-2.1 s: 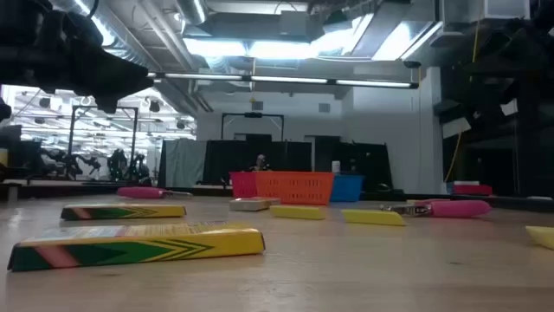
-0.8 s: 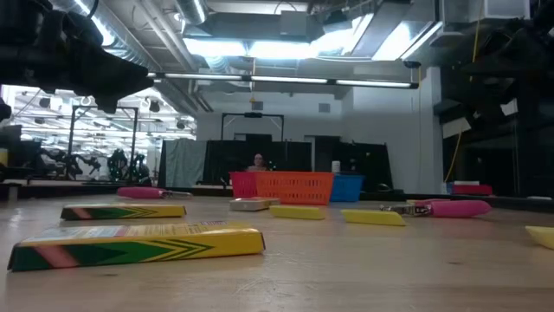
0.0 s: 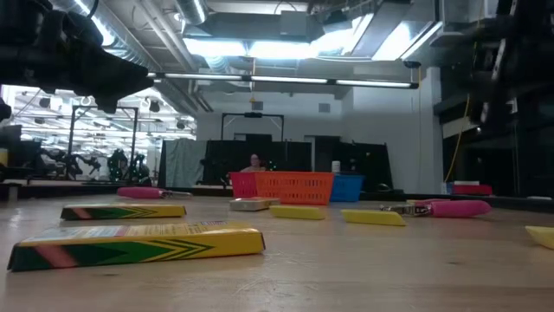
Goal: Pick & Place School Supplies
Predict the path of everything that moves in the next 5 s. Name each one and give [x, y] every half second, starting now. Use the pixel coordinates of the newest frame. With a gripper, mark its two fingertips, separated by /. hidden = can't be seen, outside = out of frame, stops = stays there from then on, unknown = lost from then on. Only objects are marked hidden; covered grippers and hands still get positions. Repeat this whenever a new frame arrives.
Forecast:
yellow and green crayon box: [123, 211] [123, 211] [123, 211] [123, 211] [123, 211] [123, 211] [123, 211] [123, 211] [123, 211] [114, 204] [109, 204]
robot's left gripper: [154, 85]/[149, 75] [156, 60]/[153, 44] outside outside [211, 17]/[217, 0] [159, 92]/[169, 76] [147, 150]/[155, 141] [157, 170]/[171, 162] [169, 192]/[172, 192] [156, 203]/[162, 206] [142, 213]/[146, 217]
robot's right gripper: [445, 35]/[438, 67] [441, 18]/[433, 47] outside/[432, 29] outside outside outside outside outside outside outside outside

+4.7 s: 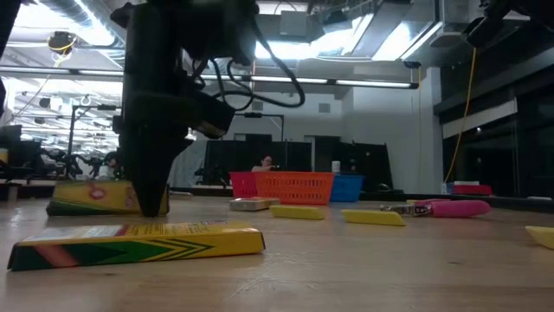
yellow and green crayon box: [109, 198] [115, 203] [163, 175] [264, 132] [281, 143] [272, 155] [264, 166] [268, 171] [273, 174] stops
robot's left gripper: [141, 213]/[146, 218] [143, 214]/[146, 217] [186, 180]/[191, 180] [295, 114]/[302, 110] [285, 132]/[292, 129] [254, 140]/[262, 137] [257, 167]/[267, 164] [274, 140]/[290, 132] [250, 154]/[273, 143] [236, 191]/[268, 184] [236, 196]/[264, 192]

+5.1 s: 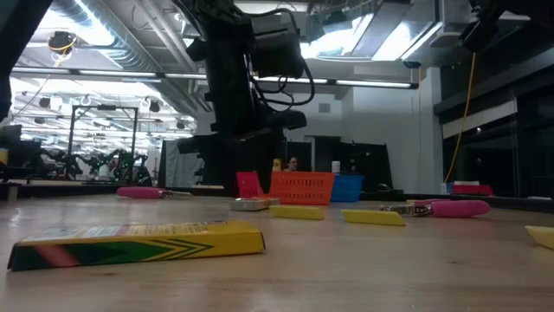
pale yellow crayon box: [254, 204] [254, 204] [255, 204] [259, 196] [275, 151] [280, 123] [273, 131] [273, 157] hidden hidden hidden
robot's left gripper: [238, 197]/[265, 193] [243, 218]/[273, 213] [236, 220]/[267, 216] [241, 210]/[267, 208] [251, 194]/[271, 191] [284, 119]/[299, 111] [268, 140]/[279, 136] [270, 168]/[281, 164] [273, 171]/[288, 165] [289, 148]/[305, 138] [287, 114]/[309, 91]

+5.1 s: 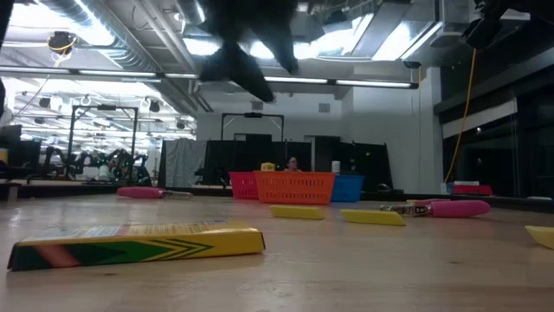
yellow and green crayon box: [138, 245] [138, 245] [138, 245] [170, 231] [202, 216] [215, 212] [236, 194] [312, 115] [292, 135] hidden hidden
robot's left gripper: [269, 99]/[291, 72] [153, 135]/[164, 110] [181, 138]/[188, 92] [142, 218]/[145, 179] [202, 260]/[227, 229] [203, 261]/[228, 253] [233, 235]/[236, 234] [319, 117]/[322, 116] [291, 150]/[292, 150] [280, 161]/[284, 160] [288, 150]/[300, 148]

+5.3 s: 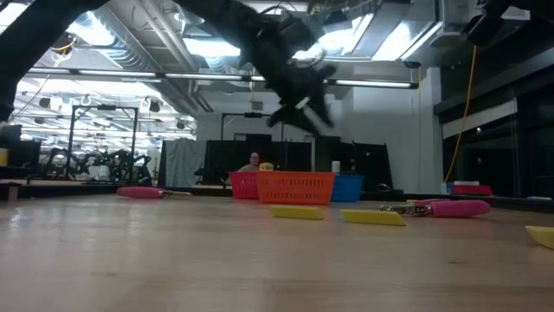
yellow eraser: [297, 212] [297, 212] [297, 212] [297, 212] [297, 212] [310, 182] [323, 151] [321, 152] [311, 170] hidden hidden
robot's left gripper: [326, 134]/[336, 125] [296, 135]/[300, 129] [298, 146]/[294, 143] [294, 182]/[286, 182] [296, 210]/[289, 215] [291, 217]/[290, 218] [319, 151]/[325, 150] [312, 152]/[318, 151] [303, 173]/[311, 172] [323, 162]/[337, 157] [372, 128]/[376, 129]

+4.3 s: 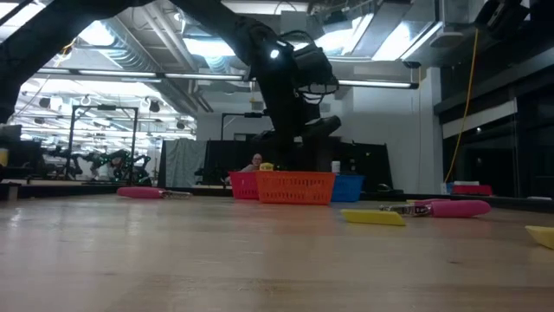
yellow eraser: [373, 218] [373, 218] [373, 218] [368, 207] [361, 193] [354, 179] hidden hidden hidden hidden hidden
robot's left gripper: [301, 174]/[315, 173] [346, 147]/[357, 136] [370, 169]/[379, 168] [367, 201]/[370, 202] [366, 224]/[371, 226] [351, 176]/[358, 176] [323, 136]/[329, 136] [297, 173]/[305, 173] [314, 158]/[326, 154] [330, 71]/[343, 62] [324, 43]/[339, 30]
robot's right gripper: outside outside outside outside outside outside outside outside outside/[459, 11] [471, 102]/[474, 119] [438, 136]/[442, 148]

